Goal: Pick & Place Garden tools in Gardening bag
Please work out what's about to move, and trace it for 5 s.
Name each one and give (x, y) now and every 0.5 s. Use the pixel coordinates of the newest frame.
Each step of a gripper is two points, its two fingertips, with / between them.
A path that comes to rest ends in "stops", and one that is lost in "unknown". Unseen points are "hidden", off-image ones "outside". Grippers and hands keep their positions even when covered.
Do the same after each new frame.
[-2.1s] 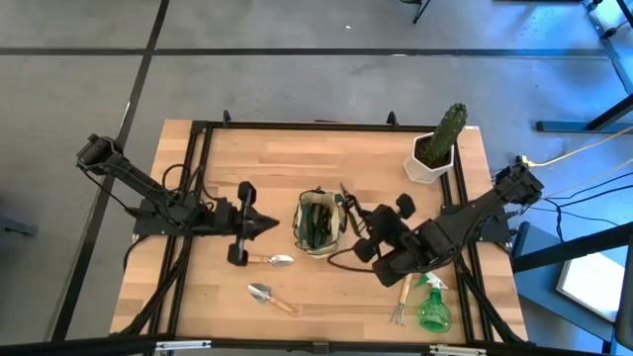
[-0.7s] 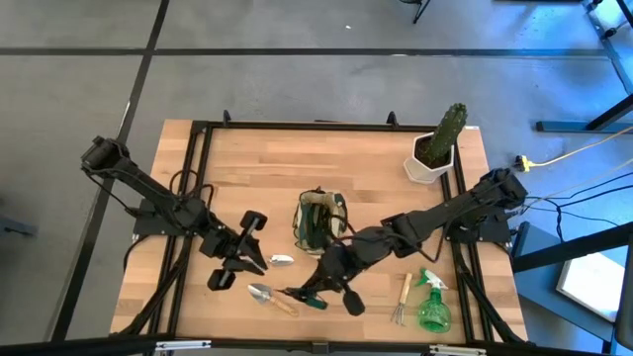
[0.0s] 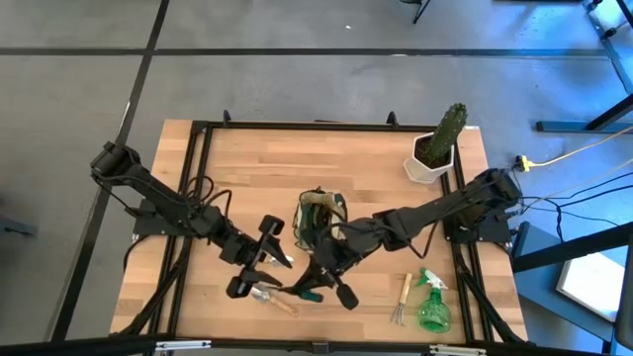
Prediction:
green-handled garden tool: (295, 293) (290, 285) (289, 286) (289, 284) (287, 273) (284, 260) (283, 255) (281, 251) (280, 247) (284, 246) (291, 244)
robot's left gripper: (290, 269)/(282, 285) (291, 268)/(282, 285) (293, 249)/(288, 265) (273, 262)/(266, 278) (281, 256)/(274, 273) (279, 258)/(272, 274) (282, 253)/(276, 270) (285, 249)/(278, 266) (286, 248)/(283, 256) (293, 241)/(292, 244) (294, 241)/(293, 243)
robot's right gripper: (295, 291)/(295, 290) (290, 284)/(290, 284) (291, 288)/(291, 287) (292, 282)/(292, 282) (288, 272)/(287, 272) (284, 259)/(284, 258) (282, 253)/(282, 252) (281, 249)/(281, 249) (279, 246)/(279, 245) (289, 243)/(288, 240) (312, 247)/(311, 241)

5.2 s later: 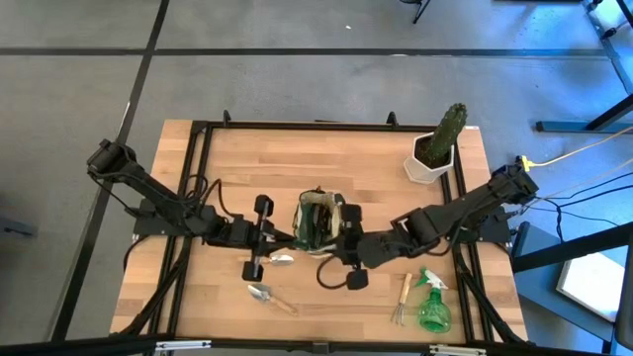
green-handled garden tool: (294, 243) (302, 245) (309, 246) (315, 247) stops
robot's left gripper: (296, 239)/(296, 241) (314, 243)/(314, 245) (331, 251)/(331, 252) (329, 245)/(330, 247) (329, 241)/(330, 242) (330, 244)/(331, 246) (335, 244)/(335, 245) (334, 244)/(334, 245) (334, 246)/(334, 247) (333, 244)/(334, 246) (331, 241)/(331, 243)
robot's right gripper: (324, 249)/(323, 244) (341, 223)/(346, 208) (352, 224)/(358, 207) (356, 221)/(363, 204) (356, 220)/(362, 204) (355, 221)/(362, 204) (353, 224)/(360, 208) (340, 247)/(340, 231) (337, 243)/(336, 229) (336, 235)/(336, 235) (336, 231)/(336, 231)

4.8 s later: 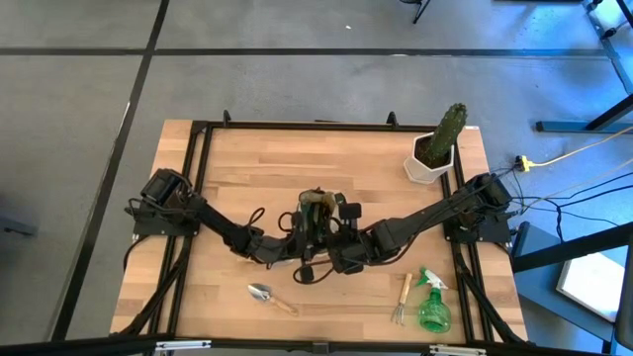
robot's left gripper: (332, 242)/(332, 244) (331, 242)/(332, 244) (334, 244)/(335, 246) (332, 243)/(333, 245) (324, 237)/(327, 246) (324, 234)/(328, 243) (327, 240)/(328, 241) (328, 239)/(329, 240) (327, 237)/(328, 238) (321, 233)/(324, 241) (318, 234)/(323, 242)

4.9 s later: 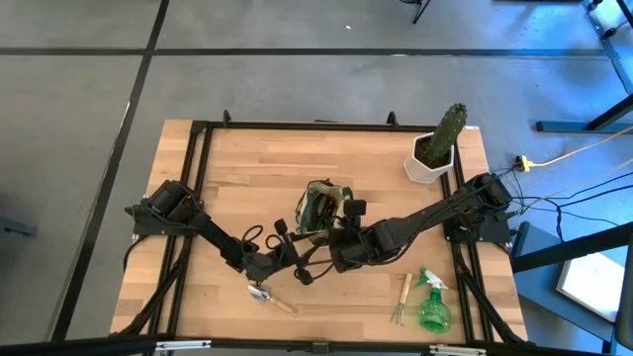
robot's left gripper: (318, 233)/(323, 242) (317, 235)/(321, 244) (312, 240)/(317, 249) (300, 254)/(303, 265) (301, 275)/(299, 286) (302, 276)/(300, 285) (286, 257)/(283, 264) (284, 226)/(284, 233) (285, 221)/(287, 227) (297, 249)/(297, 255) (272, 257)/(274, 263)
robot's right gripper: (338, 230)/(339, 222) (339, 233)/(340, 218) (336, 259)/(335, 241) (357, 284)/(352, 265) (373, 269)/(369, 249) (374, 270)/(368, 250) (371, 264)/(365, 245) (357, 226)/(357, 210) (358, 231)/(357, 215) (359, 237)/(358, 221) (360, 237)/(358, 221)

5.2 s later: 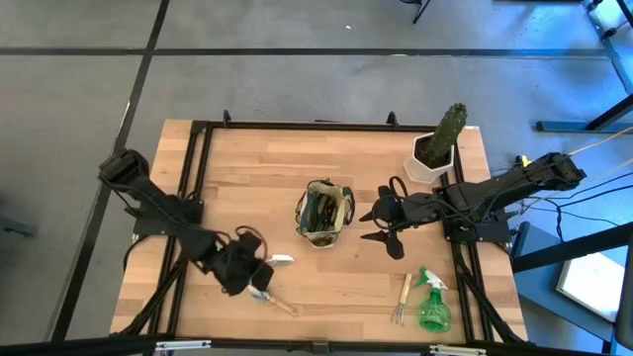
robot's left gripper: (267, 265)/(271, 268) (245, 270)/(250, 272) (244, 256)/(250, 258) (250, 238)/(255, 241) (267, 247)/(273, 251) (262, 248)/(274, 255) (262, 249)/(274, 256) (265, 247)/(271, 252) (266, 249)/(271, 255) (265, 247)/(270, 254) (271, 249)/(276, 259)

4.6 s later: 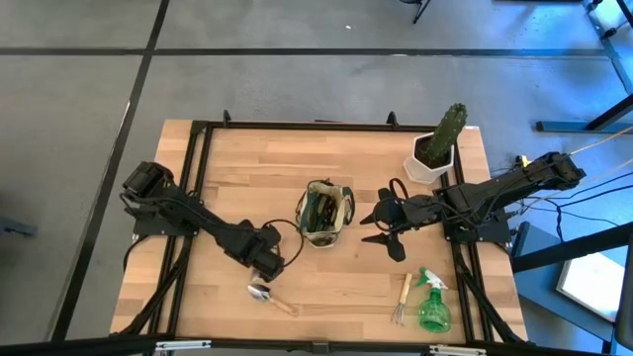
narrow wooden-handled trowel: (266, 258) (270, 259) (272, 250) (271, 238) (256, 230) (247, 229) stops
robot's left gripper: (263, 247)/(268, 254) (271, 249)/(276, 259) (273, 247)/(275, 250) (280, 228)/(282, 231) (269, 217)/(272, 220) (261, 214)/(263, 217) stops
robot's right gripper: (361, 240)/(360, 224) (361, 239)/(360, 223) (361, 239)/(360, 223) (345, 244)/(343, 227) (330, 231)/(331, 214) (304, 231)/(309, 215) (306, 228)/(312, 214) (302, 233)/(309, 219) stops

